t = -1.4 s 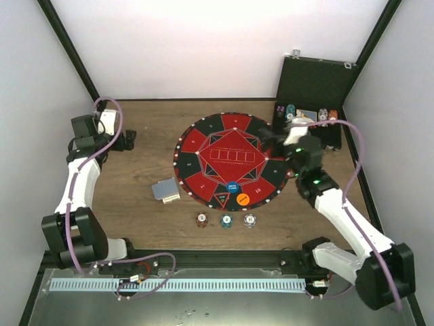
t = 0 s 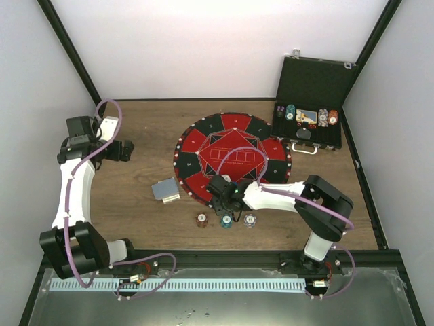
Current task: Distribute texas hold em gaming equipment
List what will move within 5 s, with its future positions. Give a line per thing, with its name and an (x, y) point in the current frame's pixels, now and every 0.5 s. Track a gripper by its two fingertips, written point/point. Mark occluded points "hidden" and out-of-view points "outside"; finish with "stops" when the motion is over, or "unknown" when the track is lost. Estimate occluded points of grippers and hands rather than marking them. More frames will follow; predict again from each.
robot's left gripper: (108, 141)/(133, 146) (109, 138)/(133, 143) (112, 141)/(136, 147) (113, 143)/(136, 149) (115, 144)/(138, 150) (118, 144)/(140, 150) stops
robot's right gripper: (217, 206)/(228, 203) (215, 202)/(225, 199) (204, 185)/(213, 181) (184, 168)/(193, 163) (199, 174)/(213, 167) (225, 190)/(239, 185) (226, 191)/(238, 187) (230, 182)/(238, 180) (231, 153)/(237, 152) (228, 132)/(236, 130) (225, 137)/(238, 134)

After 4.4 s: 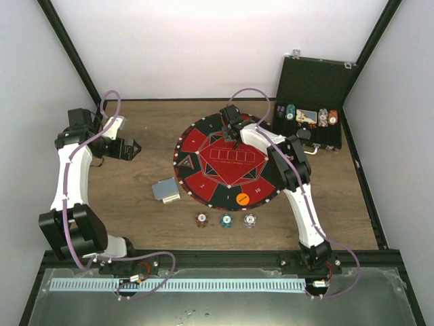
orange big blind button: (243, 199) (243, 199) hidden hidden hidden (255, 195) hidden hidden (258, 187) hidden (258, 187)
robot's right gripper: (231, 133)/(236, 132) (224, 134)/(237, 131) (222, 181)/(233, 178) (228, 202)/(236, 200) (239, 201)/(247, 199) (239, 192)/(254, 188) (249, 198)/(263, 195) (252, 192)/(264, 191) (250, 184)/(270, 182) (201, 200)/(222, 191) (192, 222)/(209, 211)

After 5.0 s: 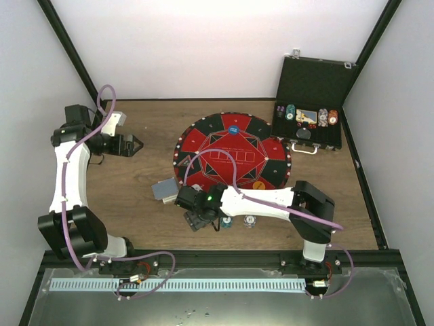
robot's right gripper: (192, 222)/(209, 211) (194, 221)/(206, 214) (195, 220)/(205, 214) (194, 221)/(206, 214) (195, 220)/(205, 215) (192, 211)/(202, 206) (197, 167)/(207, 163) (195, 166)/(204, 162) (191, 166)/(201, 162) (188, 163)/(204, 156) (190, 223)/(208, 211)

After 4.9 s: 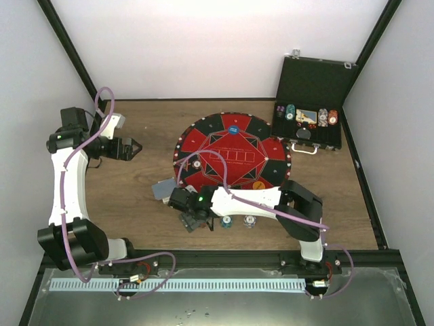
robot's right gripper: (188, 221)/(207, 209) (191, 223)/(207, 213) (194, 220)/(208, 212) (196, 220)/(207, 213) (195, 220)/(207, 213) (197, 219)/(206, 213) (201, 204)/(210, 199) (229, 136)/(240, 134) (238, 135)/(247, 134) (238, 136)/(247, 135) (235, 131)/(251, 129)

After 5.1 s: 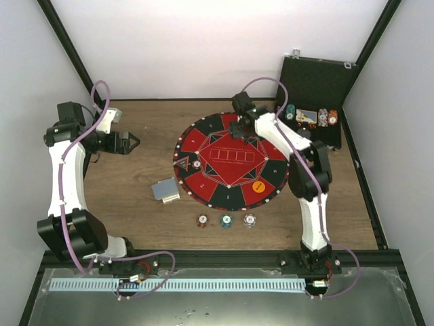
brown poker chip: (203, 220) (203, 220) hidden hidden hidden hidden hidden hidden hidden (249, 194) hidden
robot's right gripper: (233, 134)/(250, 131) (189, 205)/(208, 192) (192, 221)/(209, 210) (193, 225)/(205, 217) (195, 223)/(205, 217) (195, 223)/(204, 217) (201, 212)/(211, 207) (241, 194)/(251, 192) (245, 193)/(254, 191) (242, 193)/(257, 190) (215, 211)/(232, 203)

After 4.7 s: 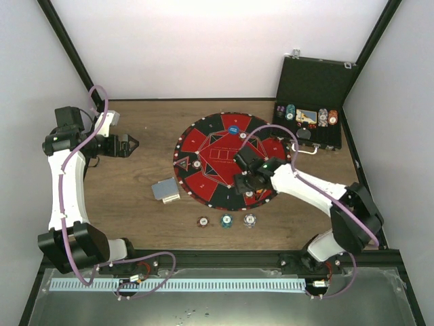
teal poker chip: (227, 219) hidden hidden hidden hidden hidden hidden hidden hidden (199, 177) (199, 177)
robot's right gripper: (236, 186)/(252, 182) (214, 218)/(232, 209) (220, 223)/(234, 216) (221, 222)/(231, 217) (219, 217)/(229, 212) (206, 182)/(216, 178) (199, 169)/(208, 166) (197, 172)/(205, 169) (194, 178)/(203, 175) (195, 177)/(210, 170) (216, 215)/(234, 206)

